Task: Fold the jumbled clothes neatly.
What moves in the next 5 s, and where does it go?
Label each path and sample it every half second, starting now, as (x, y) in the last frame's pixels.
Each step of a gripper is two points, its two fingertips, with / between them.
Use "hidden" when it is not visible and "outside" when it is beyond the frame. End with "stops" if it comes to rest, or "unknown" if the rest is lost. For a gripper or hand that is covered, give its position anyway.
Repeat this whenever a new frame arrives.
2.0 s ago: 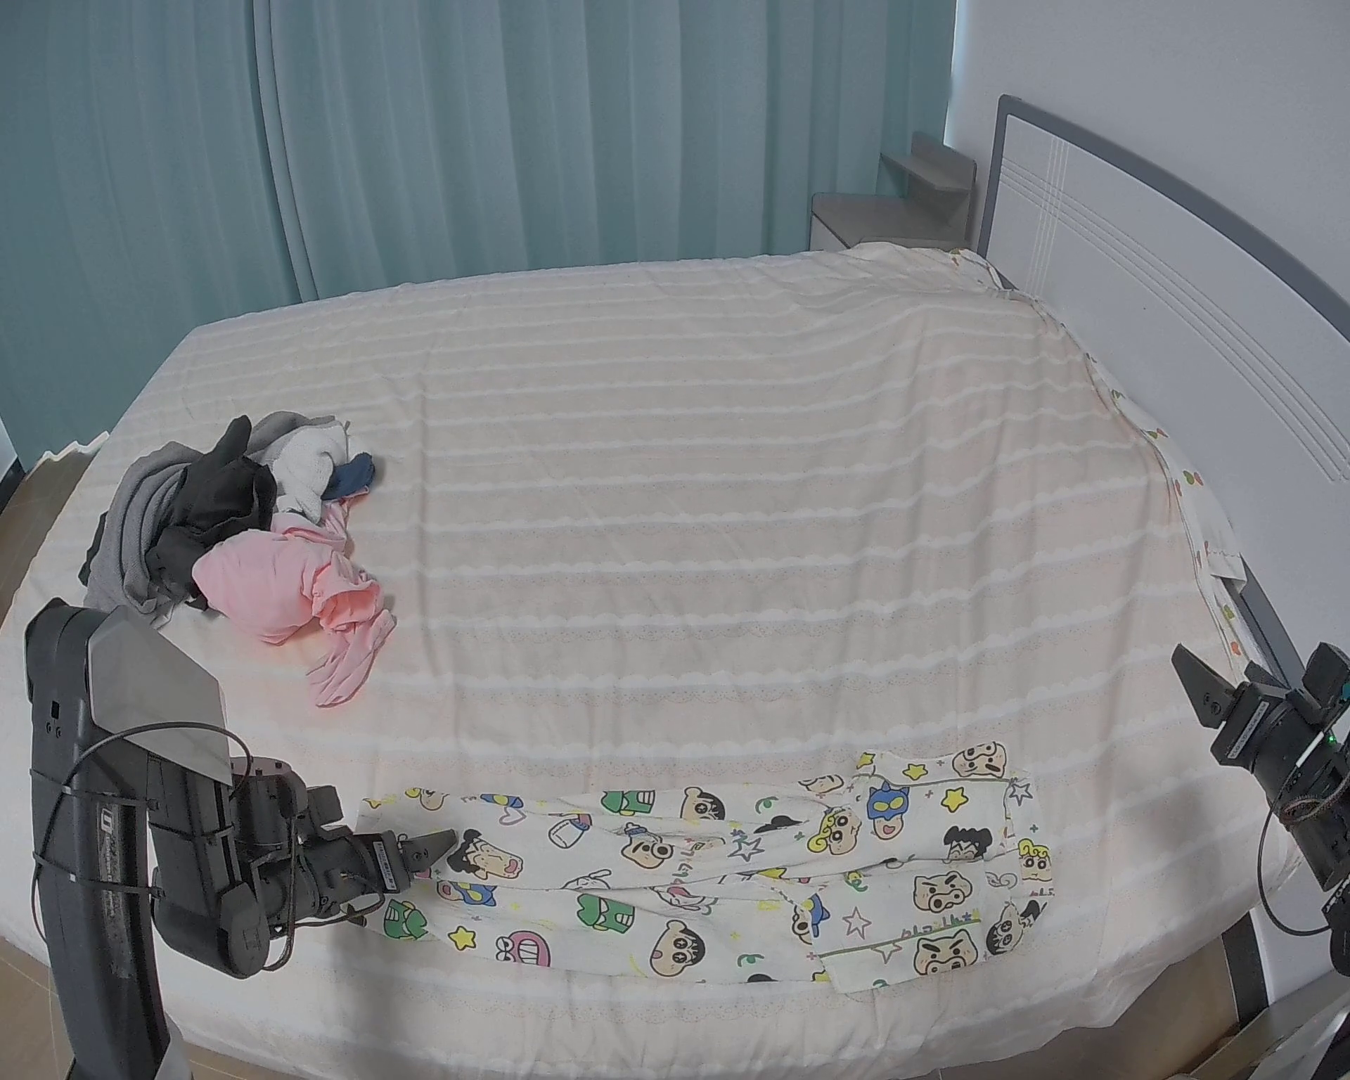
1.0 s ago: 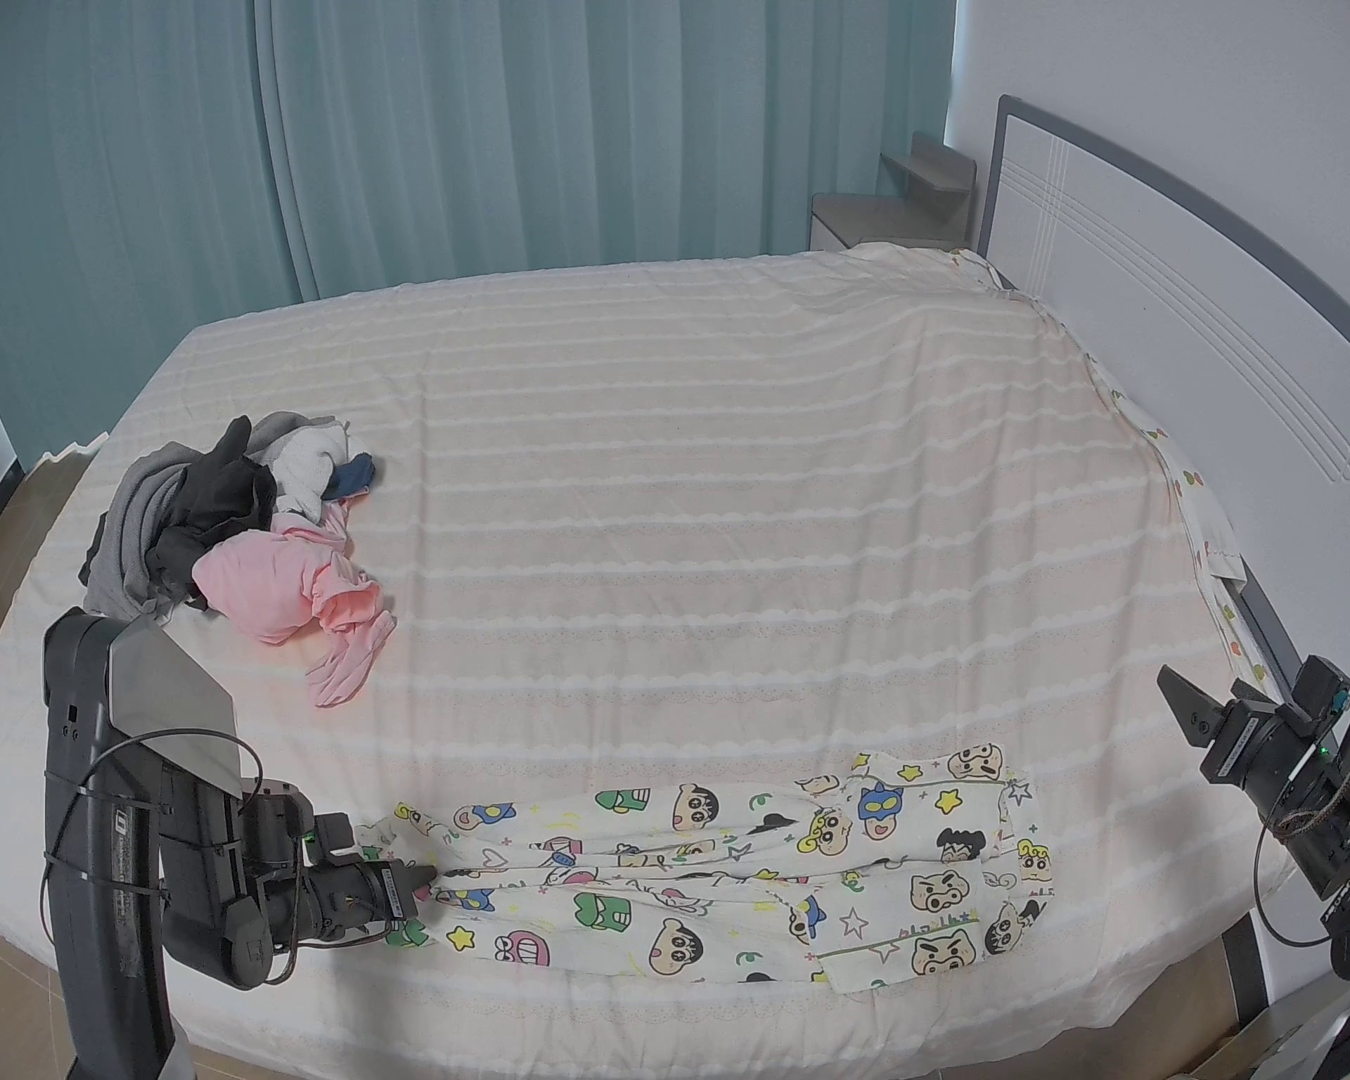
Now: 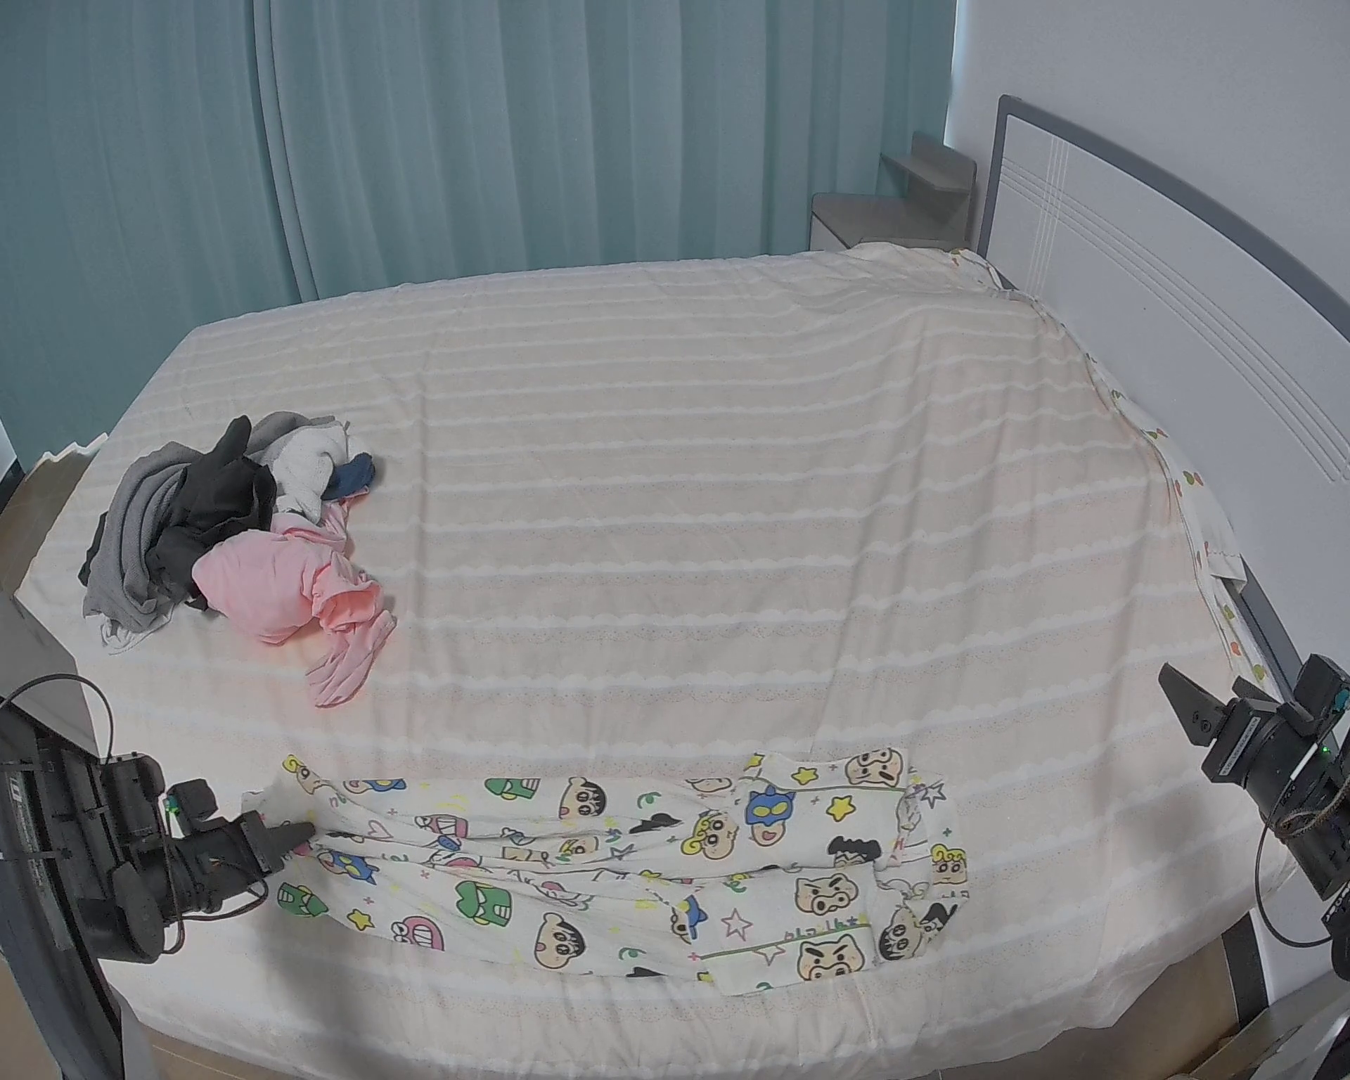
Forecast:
white cartoon-print garment: (616, 871) (519, 864) (471, 856) (513, 854) (566, 858) (602, 862) (615, 865) (629, 866) stops
robot's left gripper: (302, 829)/(305, 827) (194, 801)/(195, 798) (155, 763)/(156, 759) (290, 737)/(292, 735) (562, 761)/(568, 760) (728, 797)/(735, 796) (670, 773)/(771, 759) (650, 712)/(753, 687) (486, 738)/(572, 692) (462, 825)/(511, 757) (462, 841)/(506, 777)
robot's right gripper: (1171, 658)/(1240, 674) (1171, 657)/(1240, 674) (1171, 657)/(1240, 674) (1172, 657)/(1240, 674) (1173, 657)/(1241, 674) (1172, 658)/(1241, 675) (1170, 661)/(1239, 677) (1136, 700)/(1207, 711) (1002, 752)/(1077, 744) (812, 735)/(887, 749) (757, 762)/(831, 780)

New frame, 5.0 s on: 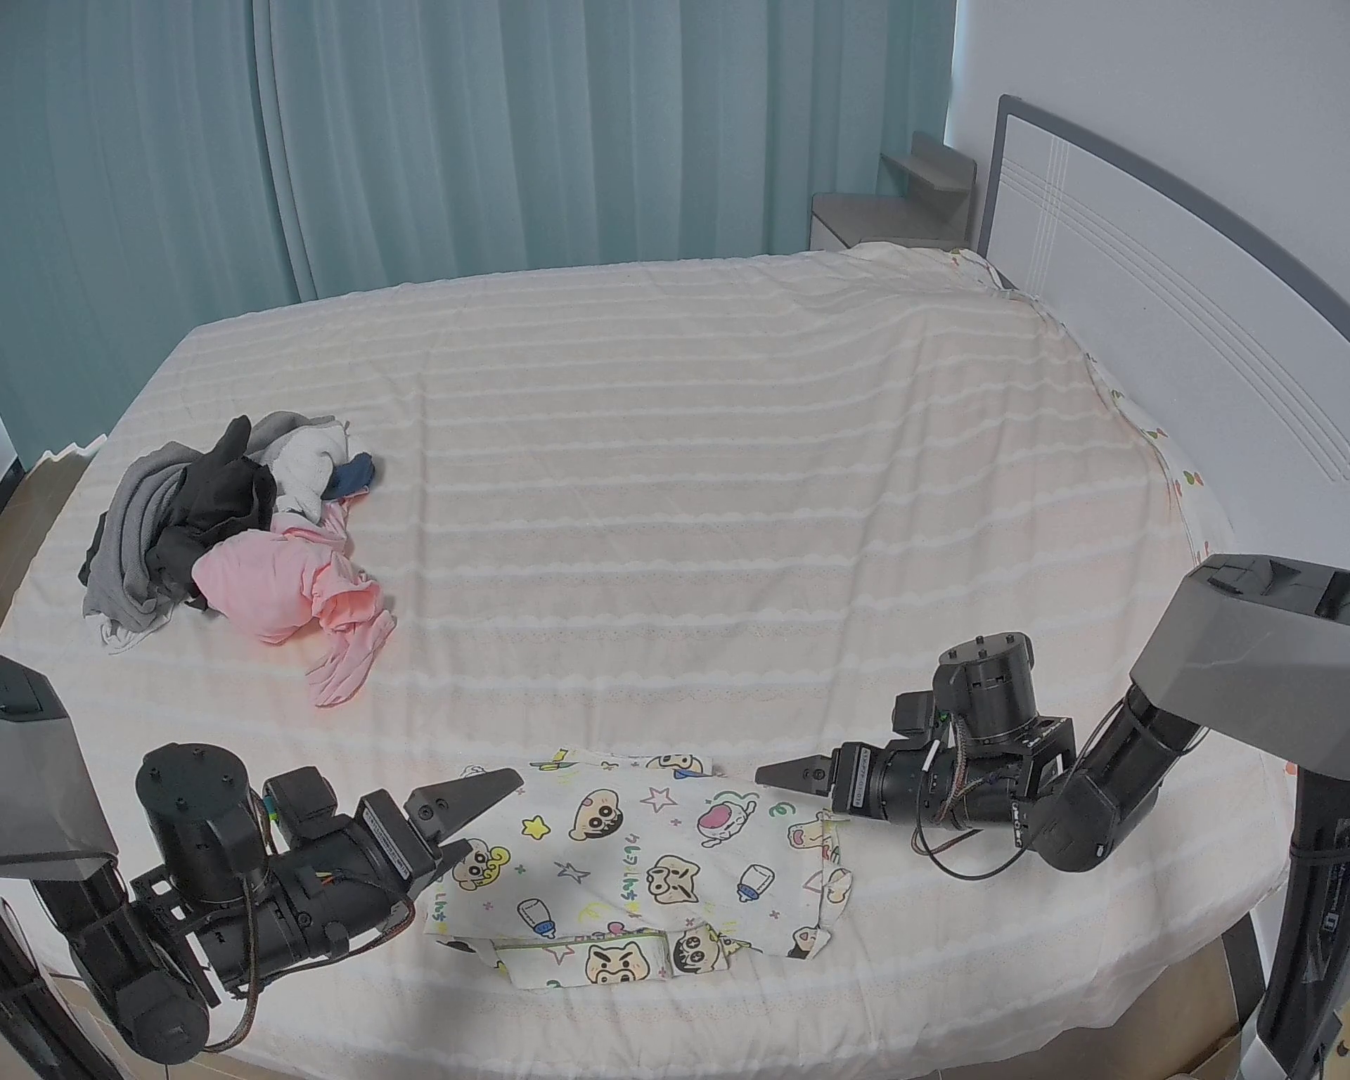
robot's right gripper: (757, 762)/(831, 780) (757, 785)/(802, 794) (789, 747)/(793, 748) (813, 702)/(817, 703) (788, 715)/(861, 727) (788, 808)/(864, 807) (767, 852)/(844, 845) (757, 876)/(835, 865) (805, 886)/(809, 885) (846, 911)/(850, 909) (838, 940)/(869, 927)

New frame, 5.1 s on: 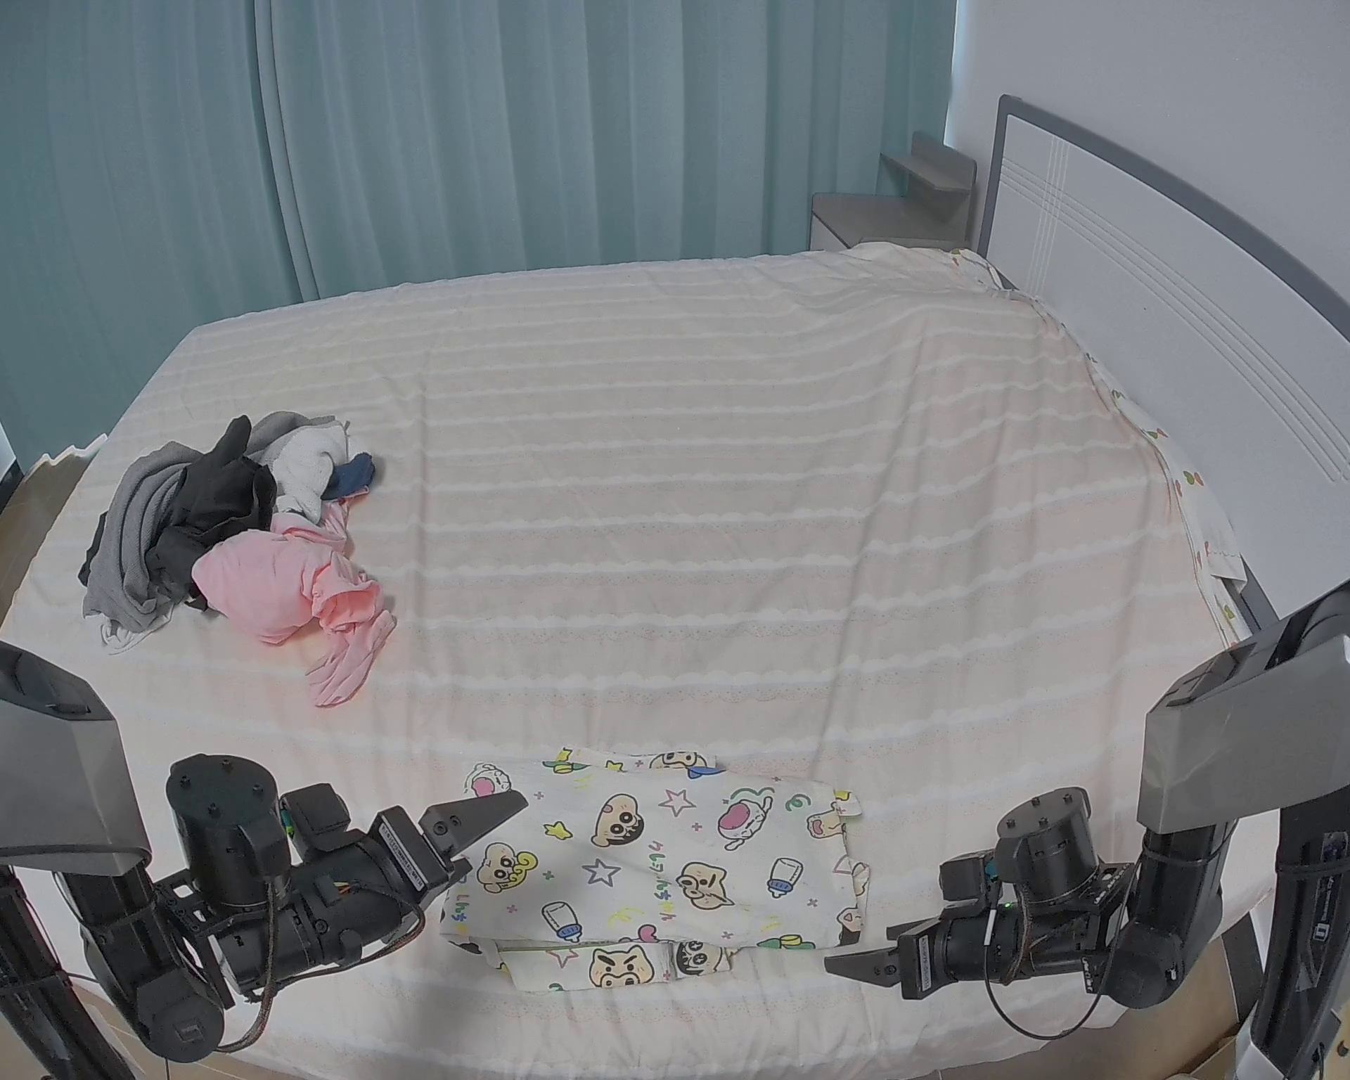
white cartoon-print garment: (650, 869) (650, 869) (650, 869) (650, 869) (648, 868) (618, 862) (515, 841) (356, 807) (230, 782) stops
robot's left gripper: (464, 861)/(513, 798) (420, 851)/(485, 809) (413, 865)/(485, 835) (460, 837)/(522, 799) (483, 839)/(549, 805) (508, 832)/(513, 829) (354, 773)/(358, 770) (180, 752)/(181, 747) (116, 783)/(117, 777) (100, 830)/(107, 763) (61, 724)/(56, 658)
robot's right gripper: (825, 949)/(887, 922) (961, 779)/(1049, 763) (1189, 625)/(1259, 641) (1236, 604)/(1298, 621) (1243, 599)/(1304, 615) (1243, 602)/(1303, 618) (1241, 604)/(1301, 620) (1239, 608)/(1300, 622) (1238, 611)/(1298, 625) (1239, 610)/(1299, 624) (1249, 599)/(1308, 613)

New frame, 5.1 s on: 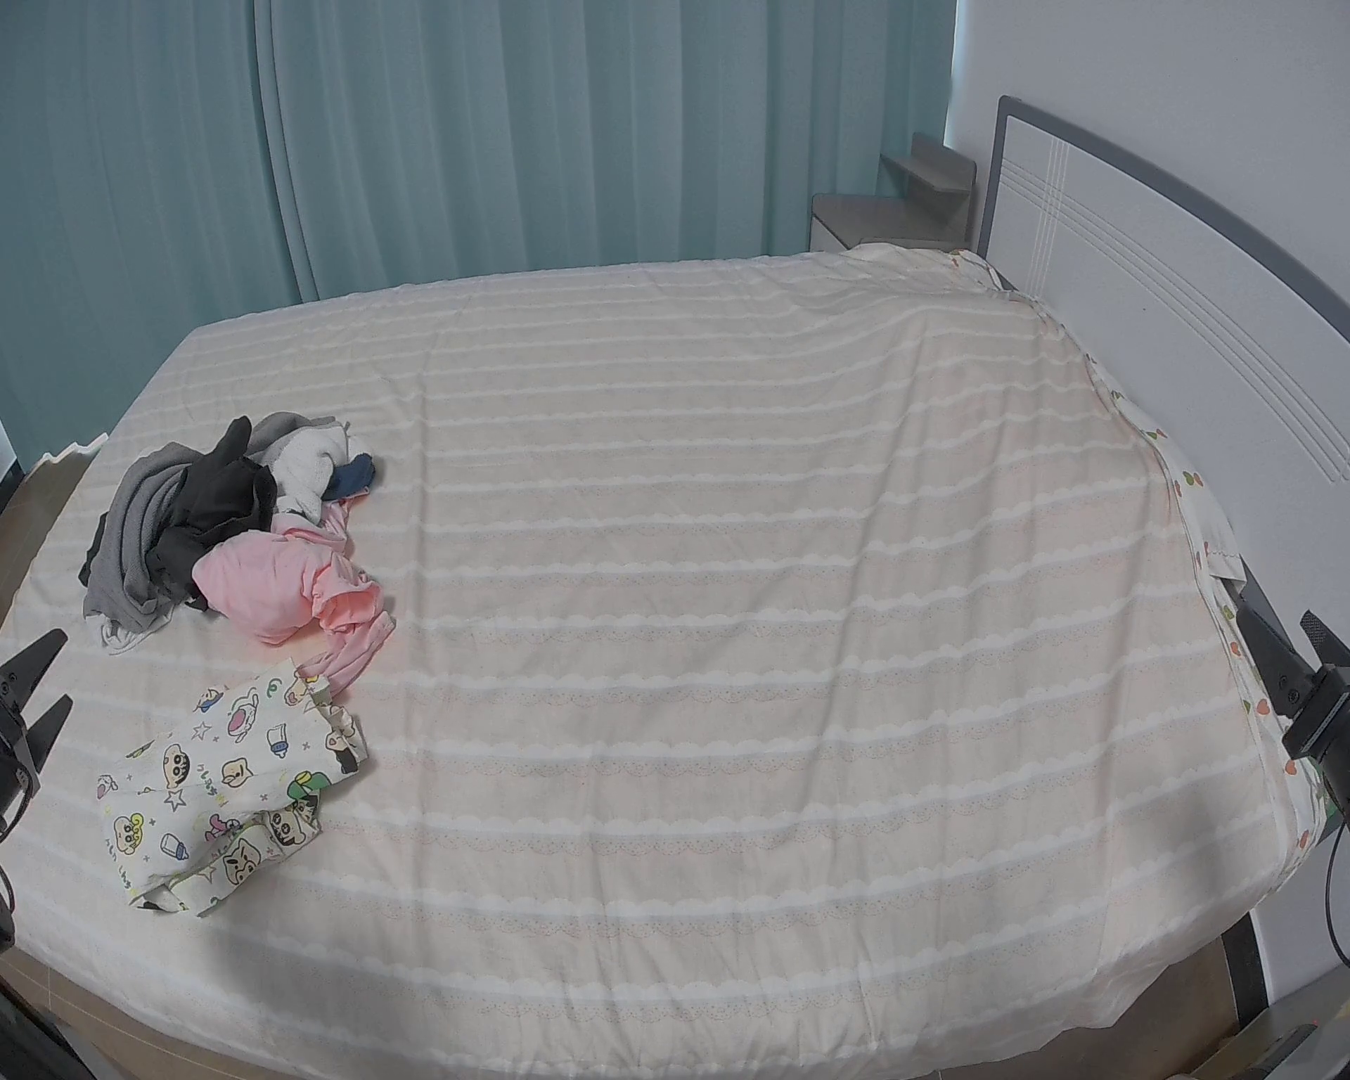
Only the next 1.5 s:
robot's left gripper: (63, 700)/(57, 640) (173, 806)/(124, 829) outside outside
robot's right gripper: (1253, 596)/(1311, 609) (1257, 696)/(1320, 681) (1253, 894)/(1318, 843) (1249, 916)/(1323, 853)

